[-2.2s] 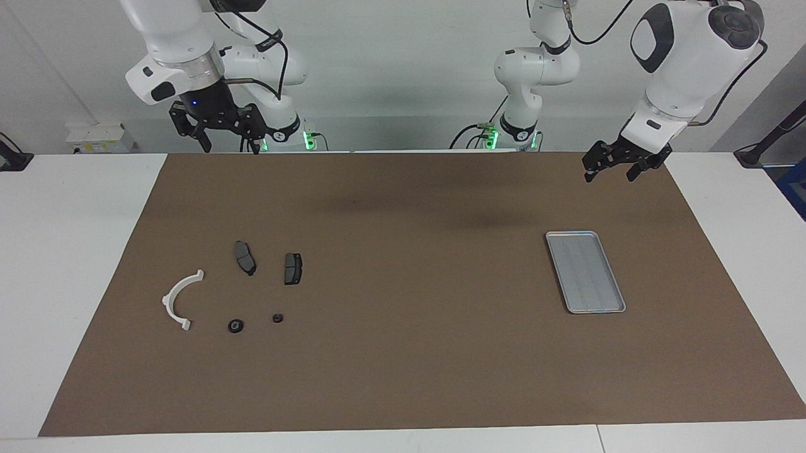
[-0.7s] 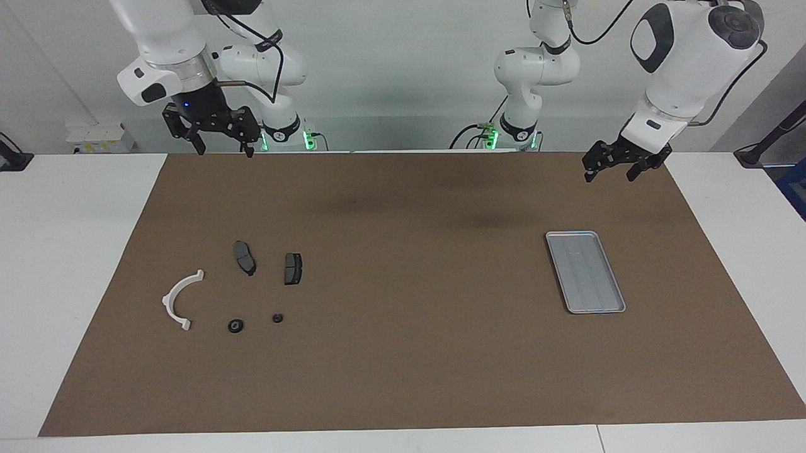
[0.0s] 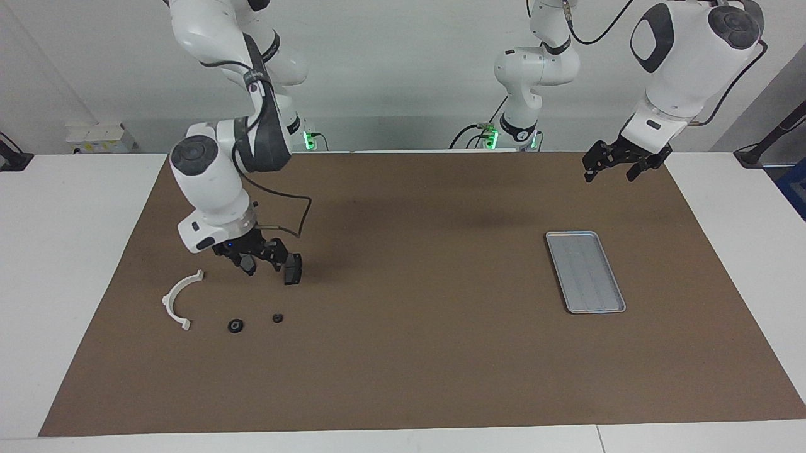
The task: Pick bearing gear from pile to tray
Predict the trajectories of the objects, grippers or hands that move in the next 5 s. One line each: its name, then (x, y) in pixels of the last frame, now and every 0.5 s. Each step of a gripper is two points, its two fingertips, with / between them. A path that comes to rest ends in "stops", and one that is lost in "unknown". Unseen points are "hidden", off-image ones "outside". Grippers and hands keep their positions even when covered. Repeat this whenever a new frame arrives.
small black bearing gear: (277, 318) (277, 318) (277, 318) (279, 313) (281, 306) (288, 290) (352, 256) (423, 247) (433, 274) stops
robot's left gripper: (590, 179)/(629, 178) (590, 179)/(629, 178) (590, 179)/(629, 178) (590, 179)/(629, 178) (591, 179)/(630, 178) (597, 177)/(635, 175) (614, 176)/(651, 172) (611, 179)/(647, 174) (608, 180)/(644, 174) (607, 182)/(643, 177) (592, 190)/(628, 184)
robot's right gripper: (239, 262)/(276, 267) (252, 302)/(285, 311) (260, 311)/(290, 322) (268, 318)/(284, 323) (271, 319)/(279, 322) (275, 287)/(284, 290) (365, 230)/(373, 235) (415, 243)/(422, 249) (424, 274)/(430, 280) (424, 278)/(430, 283) (388, 267)/(412, 288)

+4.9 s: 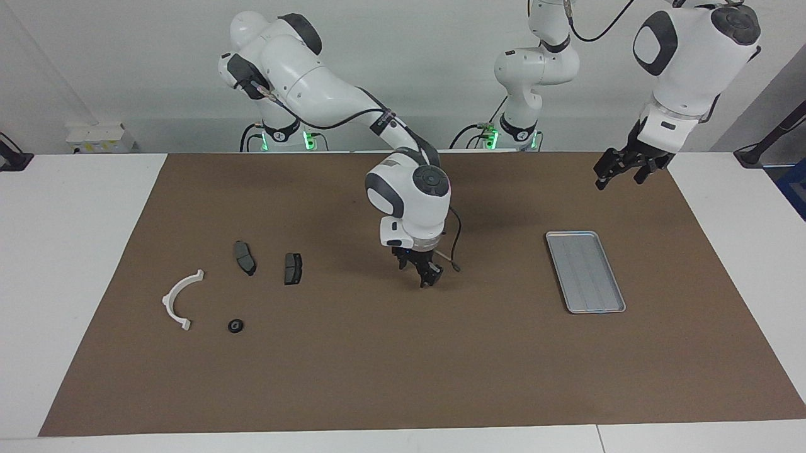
small black bearing gear: (428, 277) (428, 277) (428, 277) (428, 277) (428, 277) (428, 277) (428, 277) (428, 277) (428, 277) (443, 279) (465, 281)
larger black bearing gear: (236, 326) (236, 326) (236, 326) (236, 326) (236, 326) (237, 327) (238, 316) (237, 295) (237, 275) (238, 269) (240, 269)
robot's left gripper: (601, 187)/(636, 182) (499, 224)/(534, 215) (431, 282)/(464, 270) (416, 280)/(447, 269) (411, 270)/(441, 260) (415, 272)/(443, 263) (416, 274)/(445, 267) (413, 273)/(442, 266) (411, 275)/(440, 268) (416, 278)/(445, 272) (426, 278)/(434, 277)
robot's right gripper: (401, 270)/(420, 286) (303, 268)/(335, 288) (228, 293)/(262, 308) (220, 312)/(253, 324) (220, 322)/(252, 332) (230, 327)/(242, 330) (229, 315)/(241, 319) (222, 286)/(237, 290) (217, 269)/(233, 272) stops

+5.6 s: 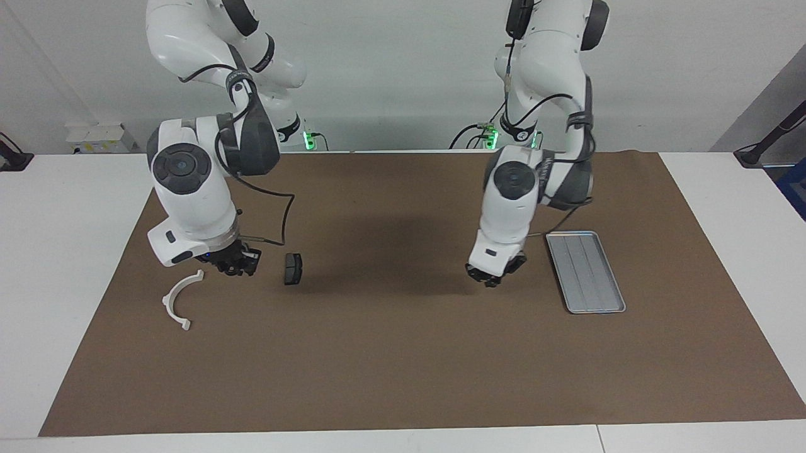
small black bearing gear: (489, 284) (588, 250) (570, 243) stops
larger black bearing gear: (242, 269) (321, 255) (422, 238) (444, 262) (437, 267) stops
robot's left gripper: (489, 284)/(498, 282) (588, 251)/(597, 250) (569, 243)/(577, 243) (574, 244)/(582, 243) (571, 246)/(579, 246) (564, 247)/(589, 247) (502, 258)/(535, 251) (413, 268)/(445, 258) (421, 273)/(451, 263) (423, 271)/(448, 263) (428, 270)/(440, 265)
robot's right gripper: (224, 268)/(239, 271) (311, 251)/(325, 257) (415, 235)/(426, 243) (434, 259)/(444, 266) (429, 266)/(438, 273) (397, 264)/(421, 285) (302, 262)/(336, 278) (214, 276)/(255, 280) (206, 277)/(247, 280) (200, 267)/(243, 271) (190, 222)/(235, 224)

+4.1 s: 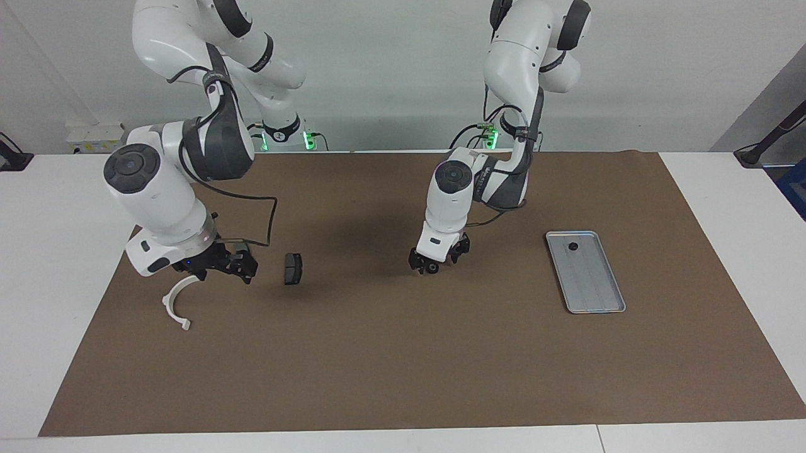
larger black bearing gear: (432, 268) (432, 268) (443, 270) (510, 273) (605, 265) (584, 276) stops
robot's left gripper: (421, 273)/(451, 263) (424, 271)/(446, 264) (429, 270)/(440, 265) (513, 278)/(525, 274) (608, 269)/(621, 268) (582, 278)/(594, 277) (580, 277)/(592, 277) (573, 274)/(602, 272) (596, 261)/(629, 253) (608, 204)/(643, 196) (607, 167)/(646, 163)
robot's right gripper: (204, 277)/(246, 280) (205, 257)/(248, 260) (191, 205)/(237, 208) (206, 182)/(251, 183) (209, 181)/(253, 182) (208, 179)/(253, 179) stops

